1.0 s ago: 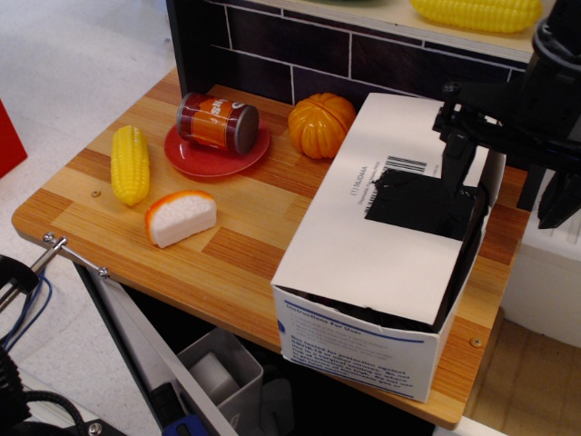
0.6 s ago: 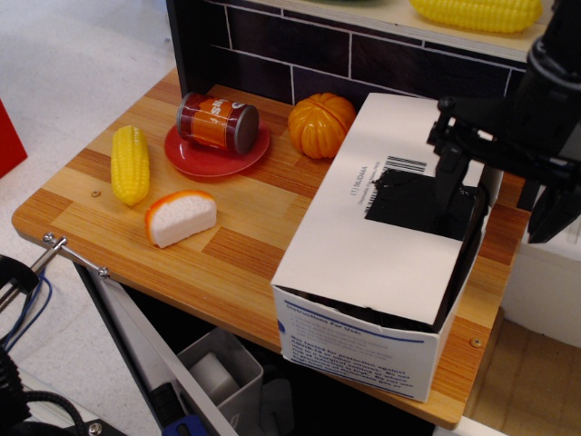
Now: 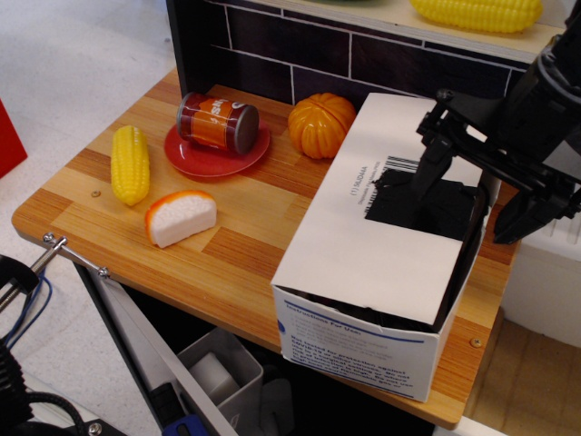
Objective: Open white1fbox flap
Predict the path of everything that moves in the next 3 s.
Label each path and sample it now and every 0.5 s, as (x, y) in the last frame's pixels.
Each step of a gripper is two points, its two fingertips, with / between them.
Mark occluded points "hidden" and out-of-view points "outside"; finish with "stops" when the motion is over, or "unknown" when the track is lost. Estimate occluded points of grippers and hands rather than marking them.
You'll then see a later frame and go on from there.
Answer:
white cardboard box: (386, 250) (386, 250) (386, 250) (386, 250) (386, 250) (365, 246) (322, 247)
white box flap with black tape: (386, 205) (386, 205) (385, 195) (360, 167) (309, 150) (269, 131) (247, 123)
black robot gripper: (415, 198)/(497, 242) (395, 184)/(475, 231) (401, 159)/(468, 219) (358, 86)/(423, 155) (266, 27)/(325, 103) (181, 67)/(246, 133) (144, 82)/(215, 137)

